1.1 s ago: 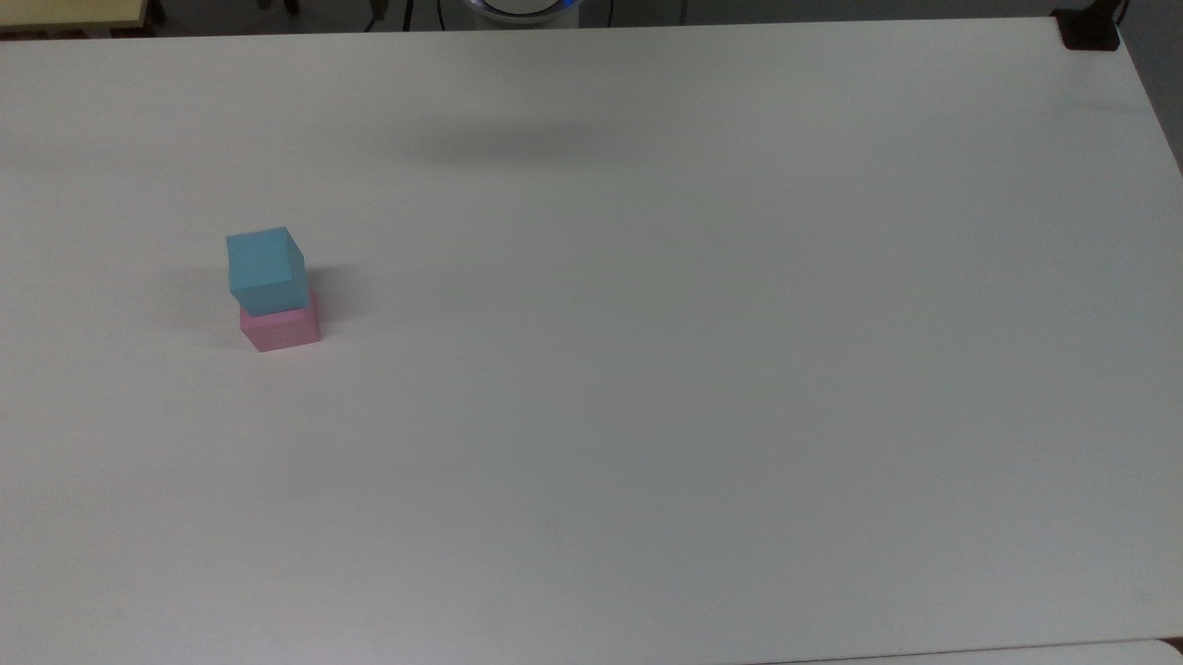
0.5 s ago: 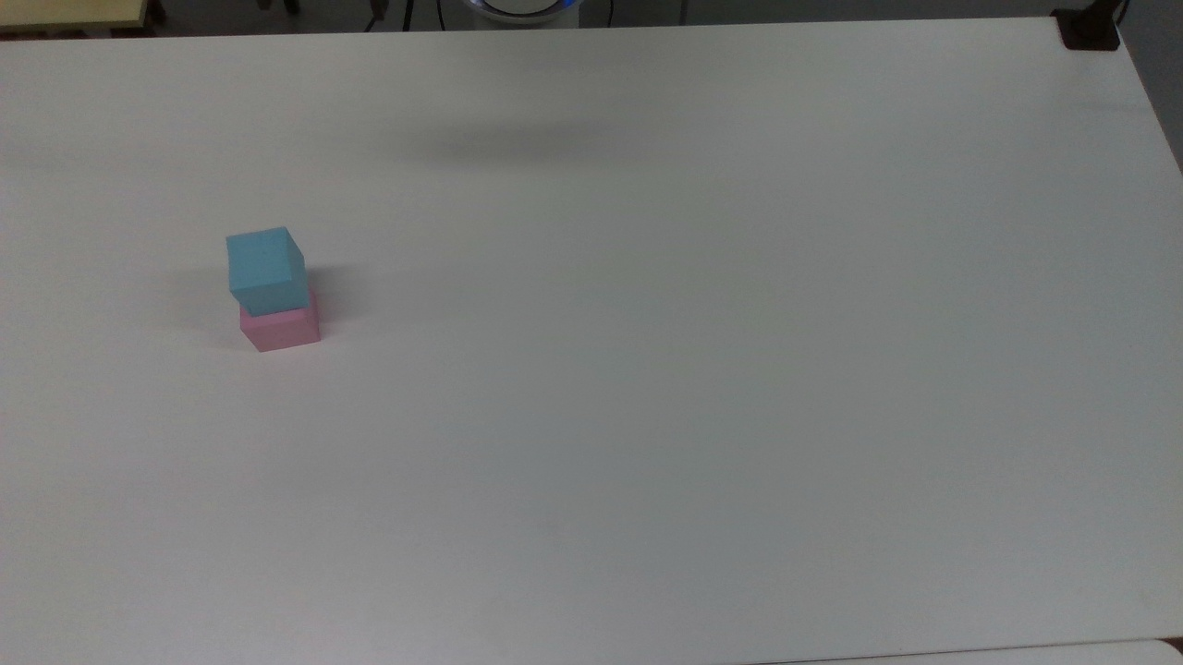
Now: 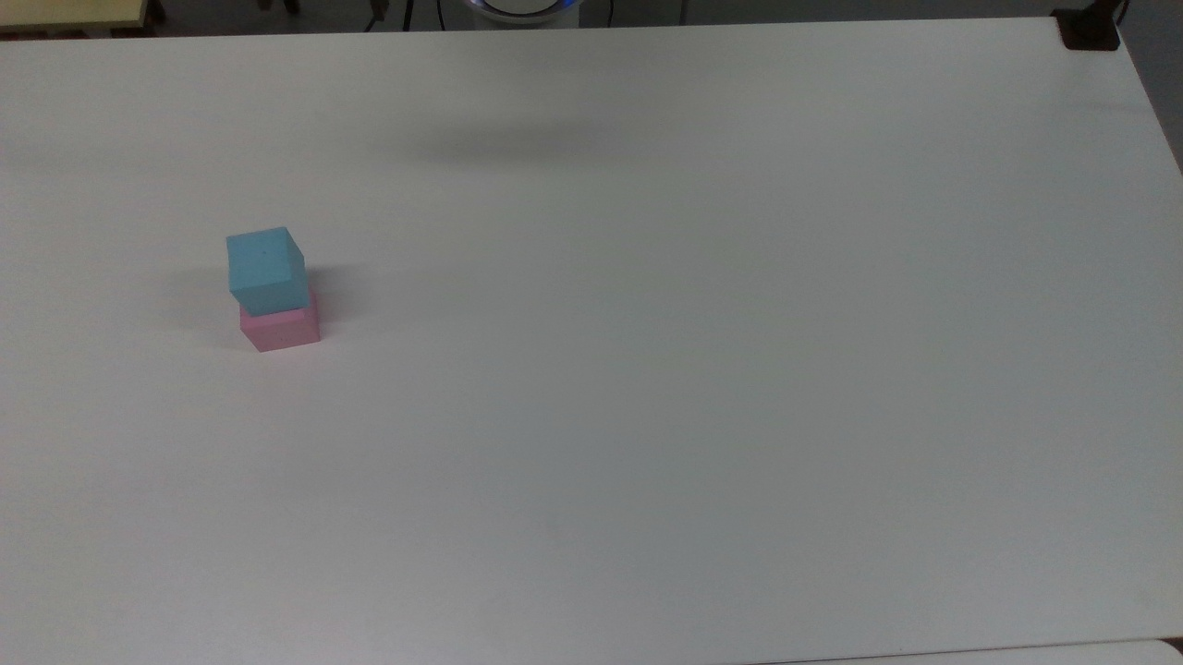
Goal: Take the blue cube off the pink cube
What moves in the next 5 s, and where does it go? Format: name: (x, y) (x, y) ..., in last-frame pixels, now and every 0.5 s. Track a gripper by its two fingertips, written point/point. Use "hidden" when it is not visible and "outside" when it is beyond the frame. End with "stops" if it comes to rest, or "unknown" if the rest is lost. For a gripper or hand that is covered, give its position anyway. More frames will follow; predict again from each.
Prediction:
blue cube: (268, 270) (268, 270) (268, 270) (268, 270) (268, 270) (268, 270) (267, 268) (212, 250) (140, 221) (150, 233) (157, 240)
gripper: (270, 4)/(374, 14) (268, 4)/(372, 14) (249, 5)/(353, 12) (188, 69)/(290, 60) (184, 202)/(278, 195) (217, 261)/(306, 260) (246, 281)/(311, 282) (189, 261)/(245, 266) (105, 223)/(155, 231) (132, 247)/(181, 253) (105, 240)/(185, 250)

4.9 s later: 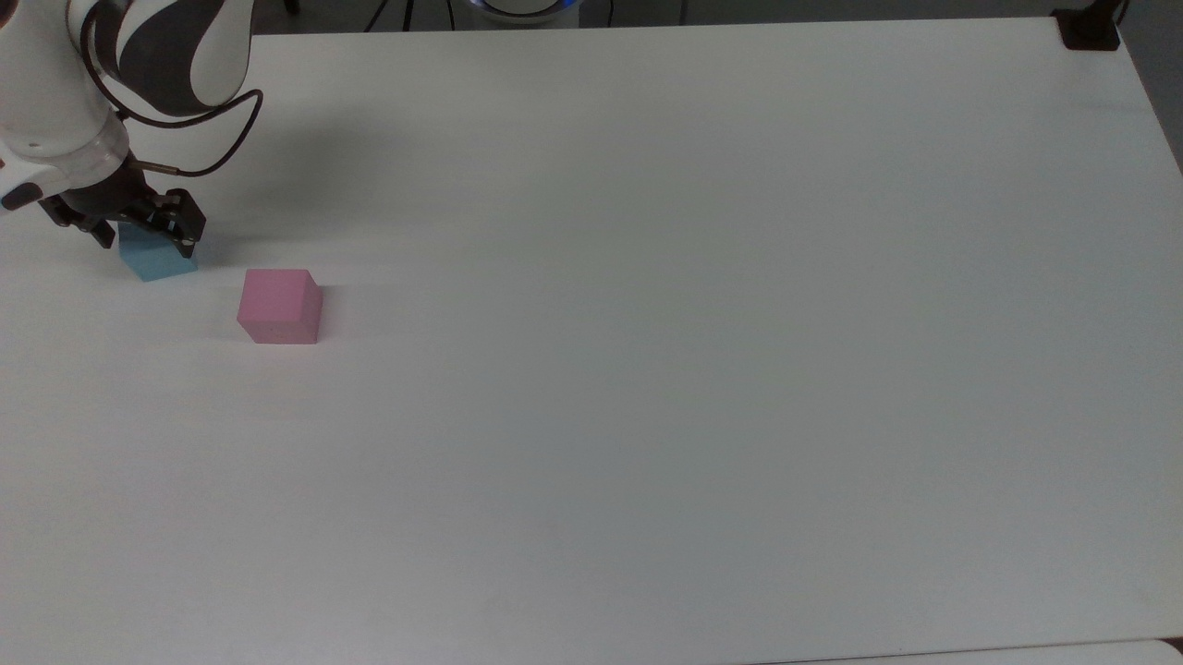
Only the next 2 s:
gripper: (115, 242)/(186, 251) (53, 214)/(143, 228) (111, 83)/(205, 104) (239, 18)/(336, 41) (271, 16)/(373, 30)

